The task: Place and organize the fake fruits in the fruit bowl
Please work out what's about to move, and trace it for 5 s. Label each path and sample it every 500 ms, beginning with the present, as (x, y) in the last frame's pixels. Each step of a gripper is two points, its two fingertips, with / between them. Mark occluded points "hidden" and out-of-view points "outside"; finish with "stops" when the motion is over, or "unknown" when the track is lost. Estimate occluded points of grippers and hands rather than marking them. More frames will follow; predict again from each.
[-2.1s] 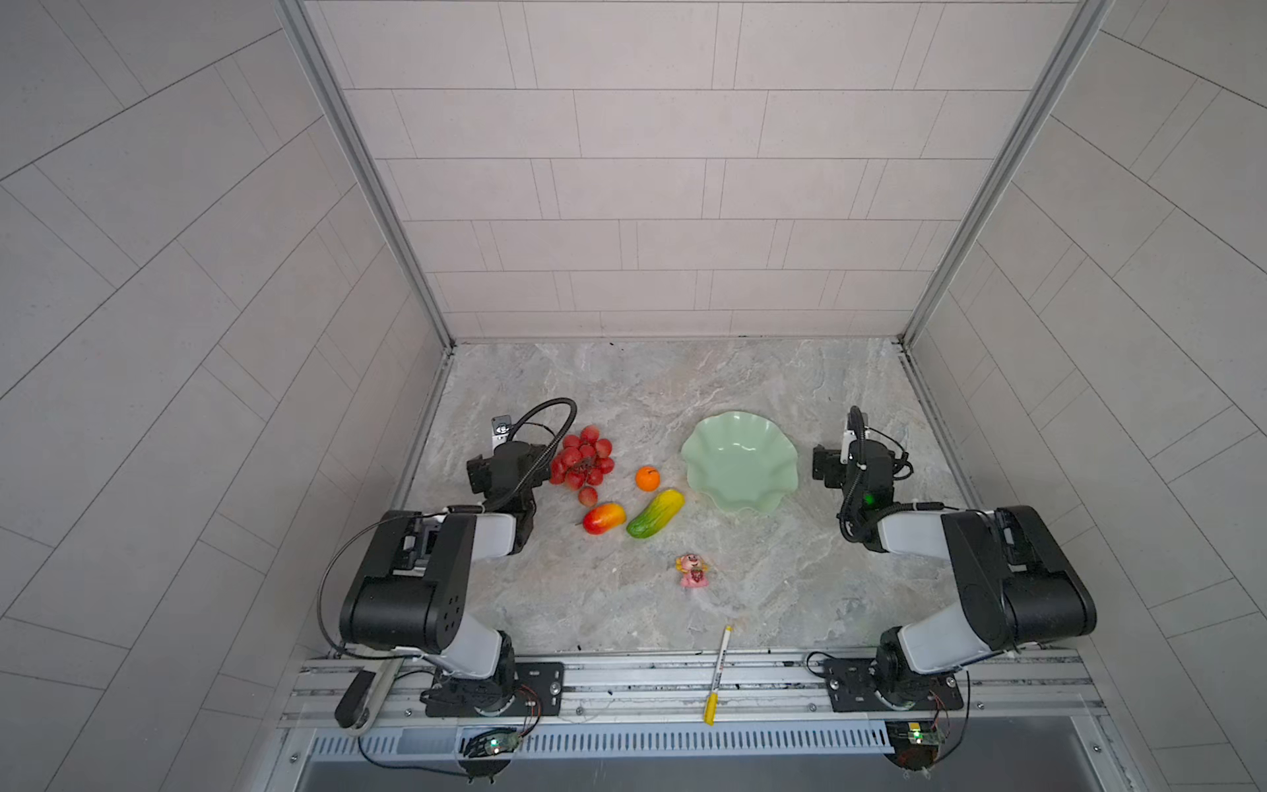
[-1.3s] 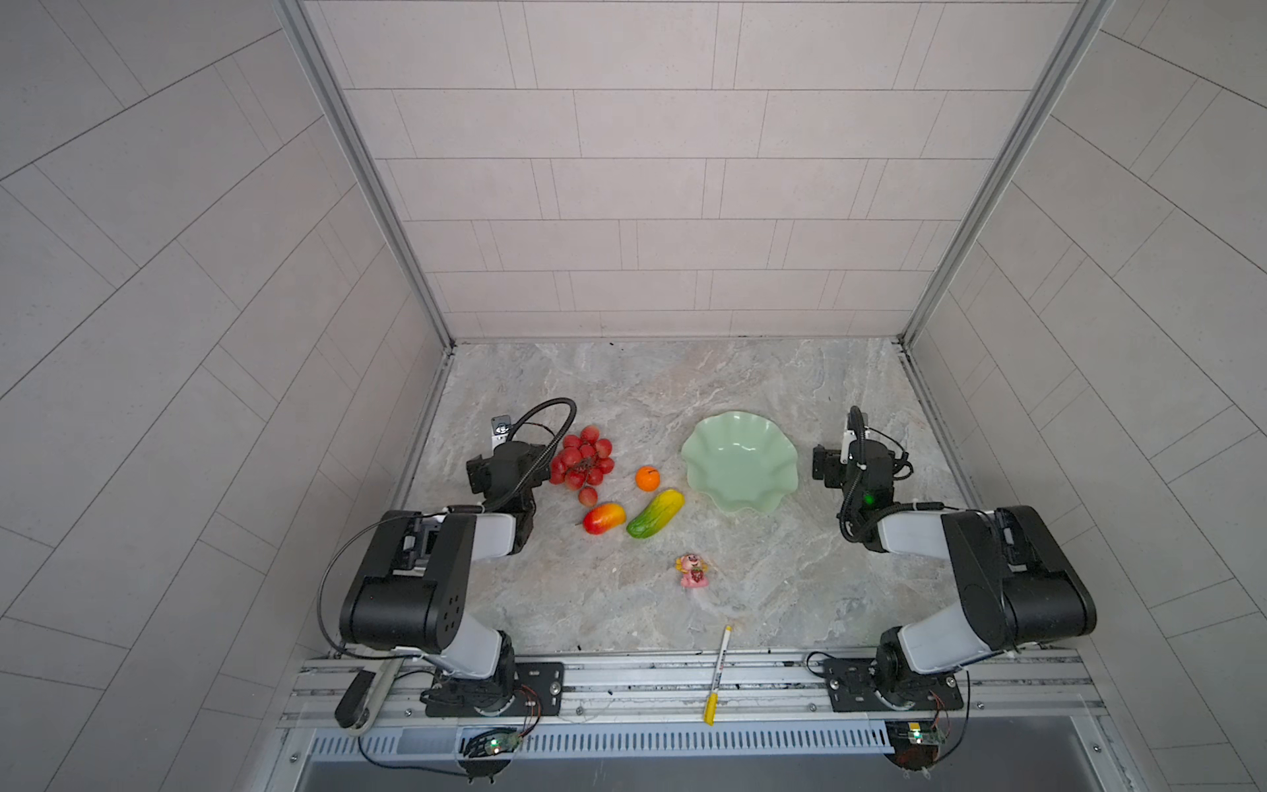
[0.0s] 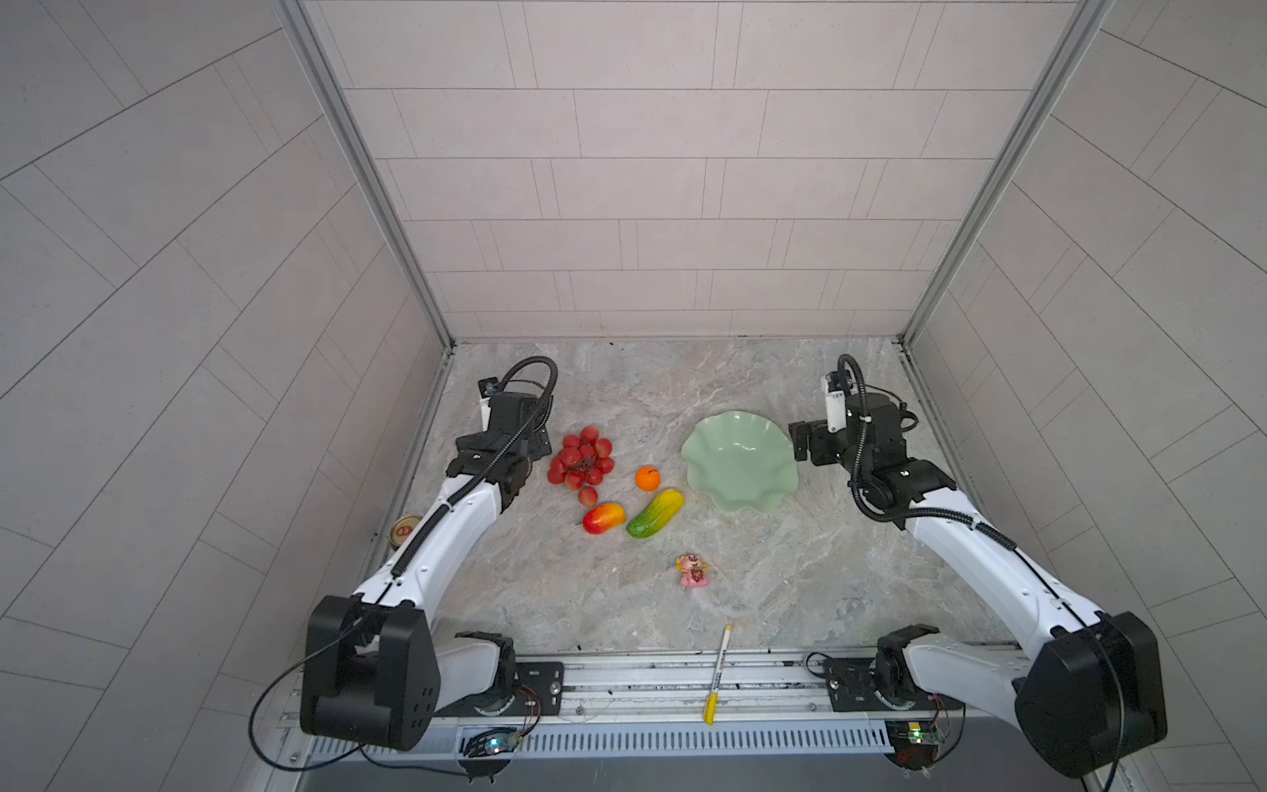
bunch of red fruits: (582, 463) (582, 463) (582, 463) (582, 463) (582, 463) (582, 464) (580, 466) (585, 468) (657, 424) (712, 416) (717, 445)
left gripper: (546, 453)/(542, 434) (548, 459)/(544, 438) (548, 410)/(544, 374) (548, 438)/(546, 398) stops
right gripper: (796, 459)/(790, 426) (705, 459)/(685, 428) (598, 485)/(578, 457) (586, 477)/(570, 449) (588, 477)/(575, 454) (589, 476)/(578, 458) (584, 471)/(576, 459) (589, 468)/(581, 457) (668, 424)/(662, 414) (726, 411)/(720, 401) (732, 426)/(729, 416)

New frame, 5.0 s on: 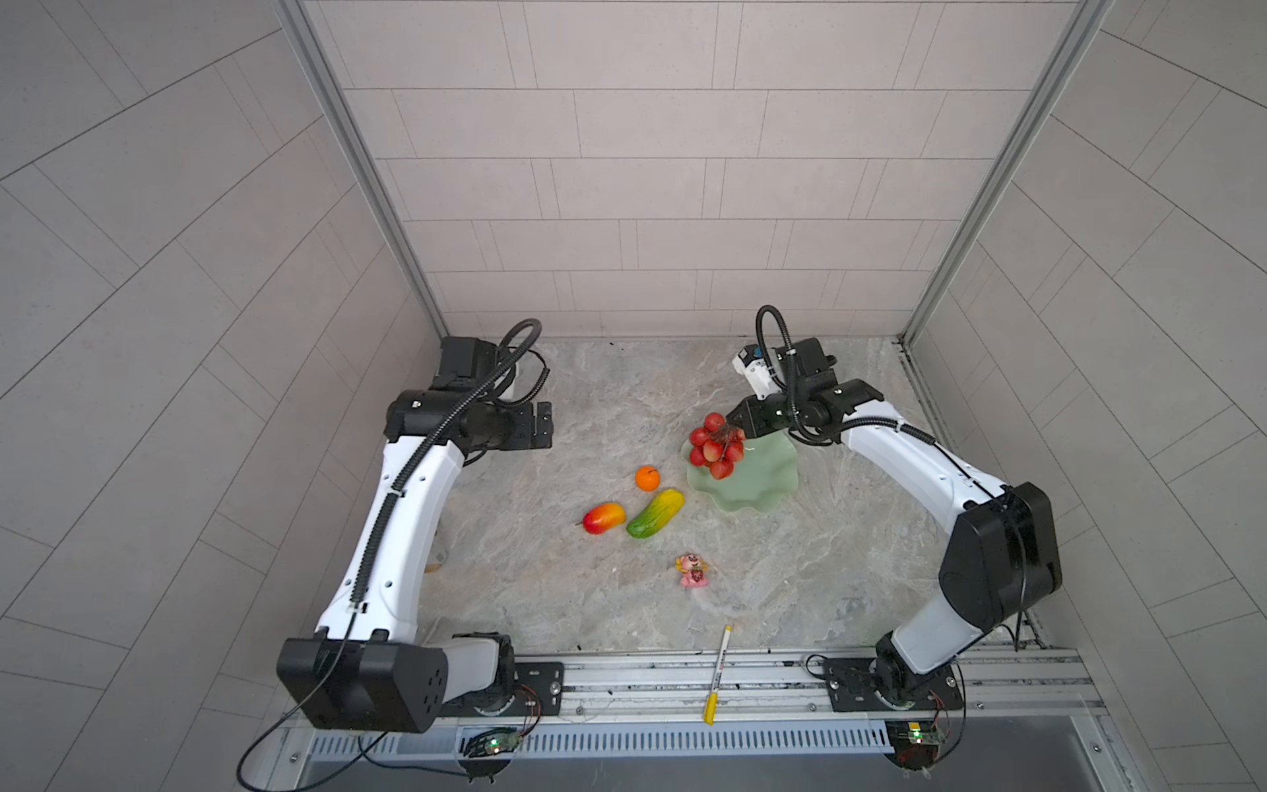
bunch of red fruits: (717, 445) (723, 455) (732, 467) stops
right gripper: (732, 426)/(729, 416) (740, 434)/(737, 424) (747, 440)/(741, 428) (751, 439)/(735, 420) (744, 444)/(722, 421) (663, 475)/(641, 459) (651, 486)/(629, 467) (642, 495)/(621, 473) (646, 493)/(626, 471) (647, 489)/(630, 469) (693, 465)/(677, 445)

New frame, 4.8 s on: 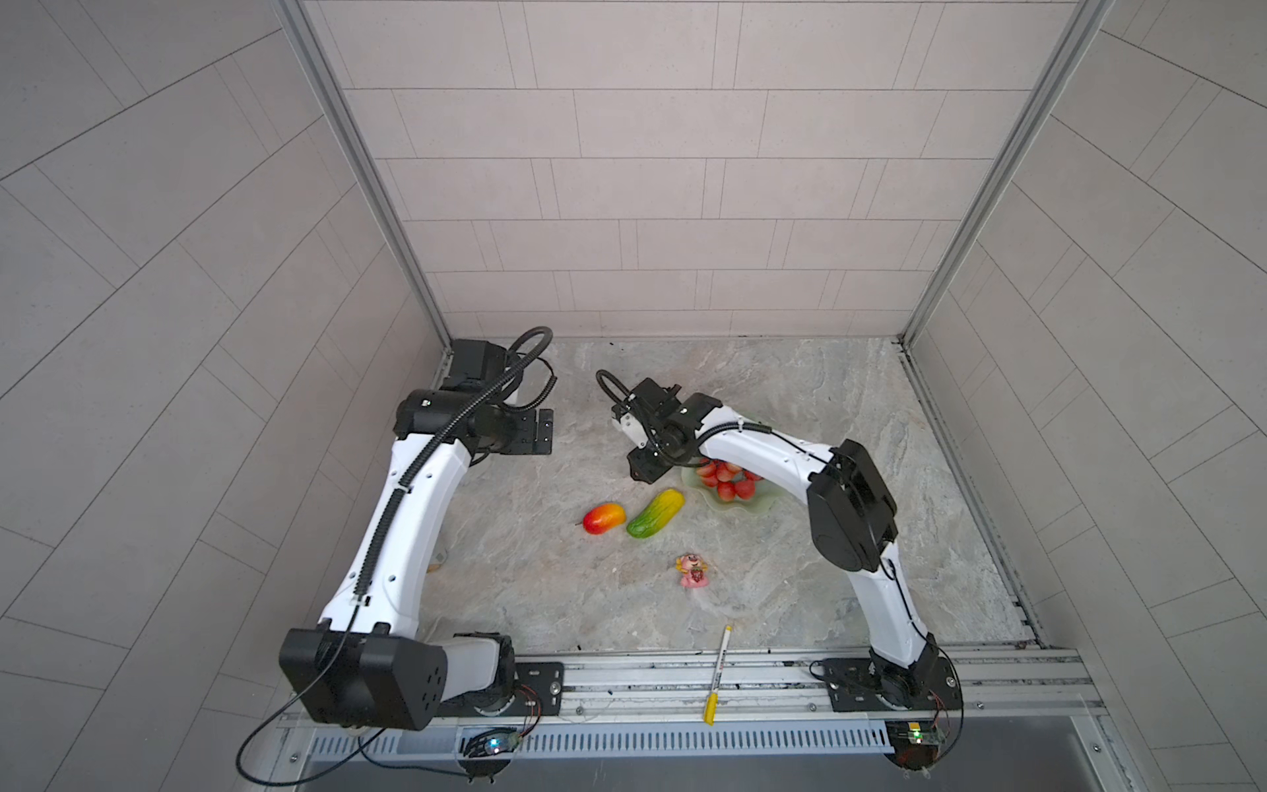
right gripper: (647, 481)/(631, 461) (762, 442)/(744, 420) (786, 457)/(774, 434) (775, 462)/(763, 441) (774, 464)/(760, 443) (772, 465)/(756, 445) (774, 454)/(758, 431) (727, 474)/(706, 453) (660, 518)/(636, 504) (630, 539)/(607, 525) (615, 533)/(597, 511)

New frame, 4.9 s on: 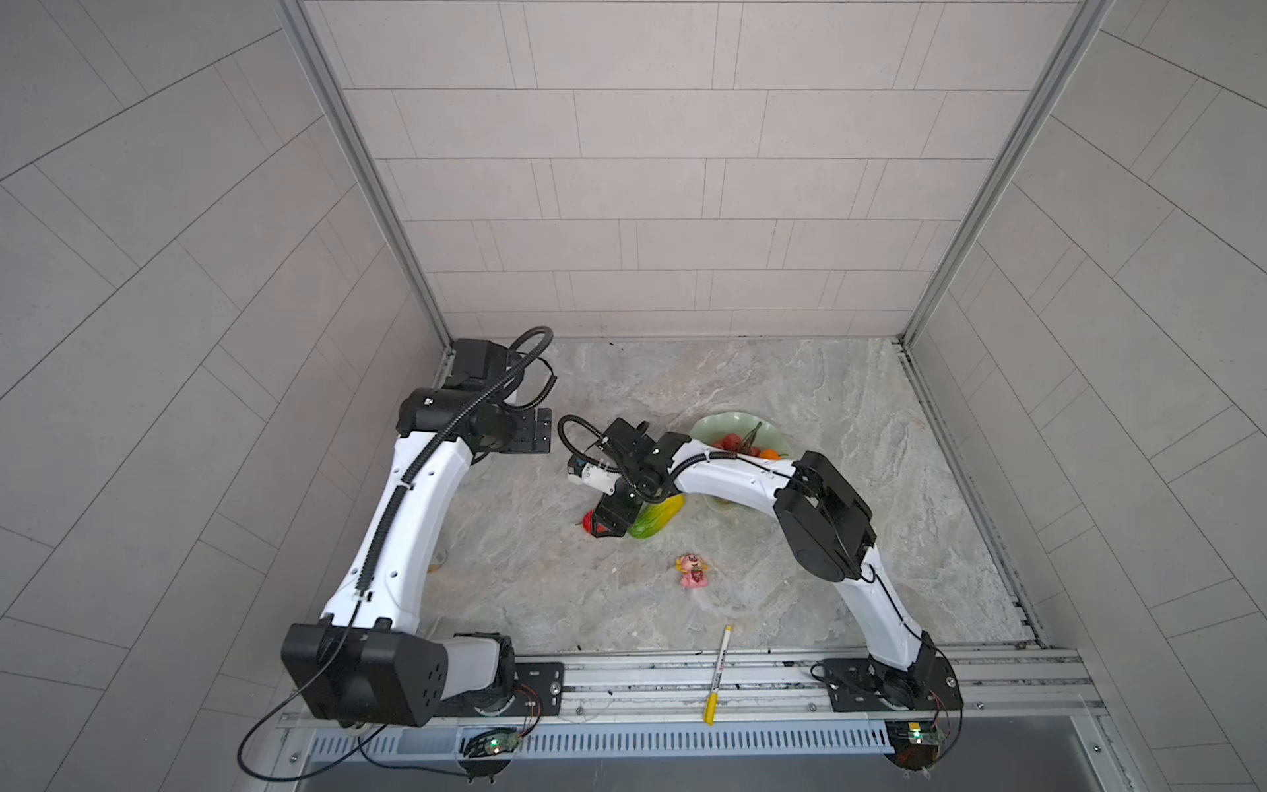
red-yellow mango: (604, 517) (602, 513) (617, 489) (706, 396) (792, 409) (782, 422) (769, 428) stops
right gripper: (616, 535)/(596, 513) (612, 529)/(600, 506) (628, 505)/(620, 481) (718, 420)/(705, 397) (794, 435)/(786, 408) (782, 440)/(775, 415) (769, 442)/(763, 419) stops

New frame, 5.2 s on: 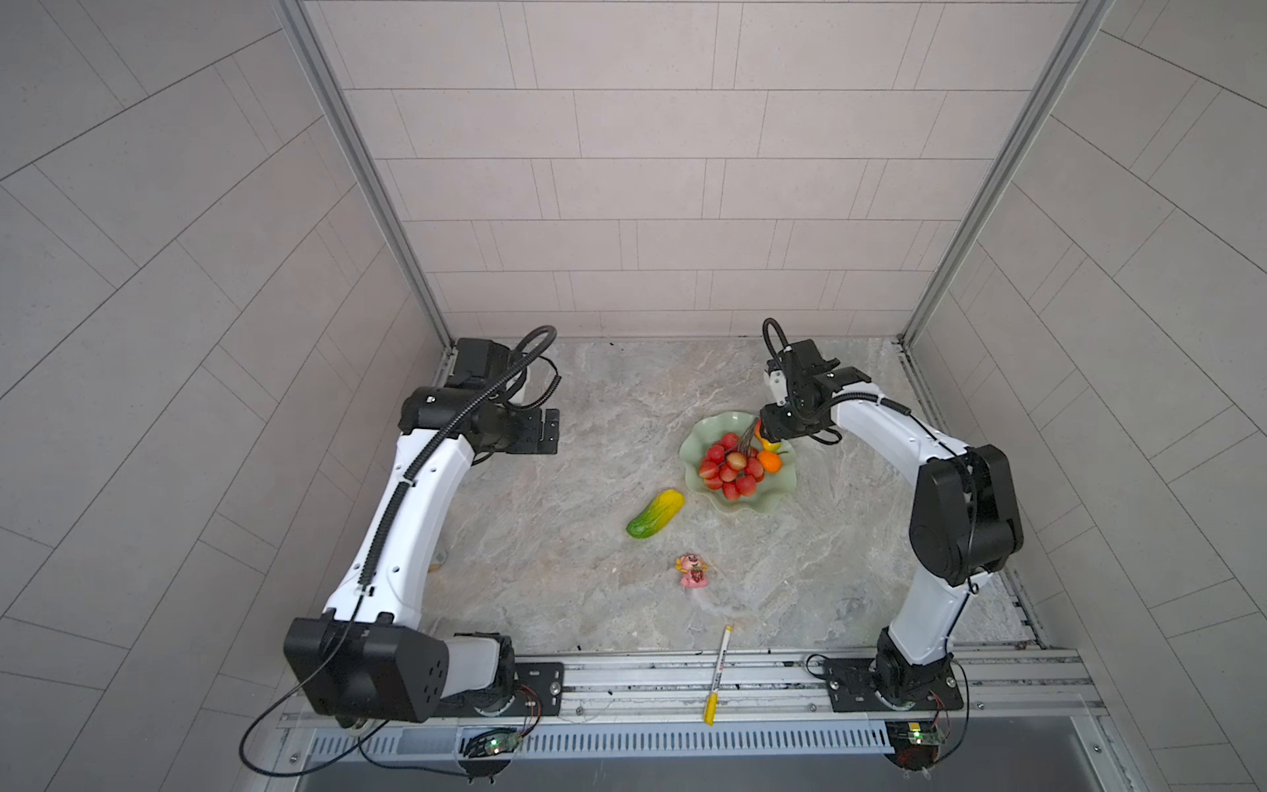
right gripper: (772, 440)/(762, 416) (768, 440)/(759, 417) (765, 441)/(756, 419) (762, 442)/(752, 420) (760, 443)/(748, 420) (758, 440)/(744, 421) (748, 449)/(735, 433) (750, 447)/(737, 432) (754, 444)/(740, 424) (719, 479)/(695, 463) (693, 521)/(693, 495)

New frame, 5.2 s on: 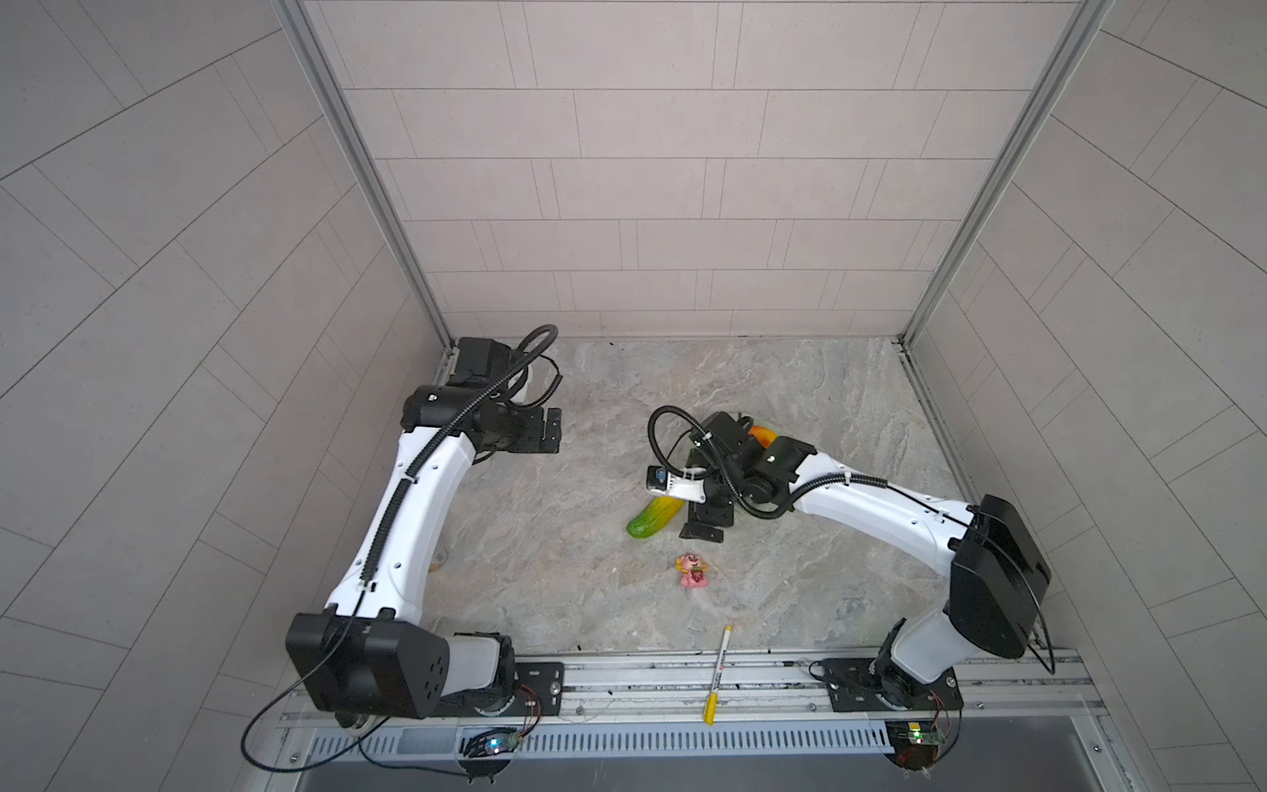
green-yellow papaya: (655, 513) (655, 513) (655, 512) (653, 507) (653, 507) (659, 503) (702, 473) (745, 471) (762, 481) stops
right gripper: (685, 535)/(693, 505) (669, 533)/(667, 501) (662, 528)/(655, 498) (655, 519)/(654, 493) (655, 519)/(655, 493) (662, 517)/(661, 489) (710, 486)/(707, 459) (756, 483)/(749, 456) (774, 493)/(763, 465) stops

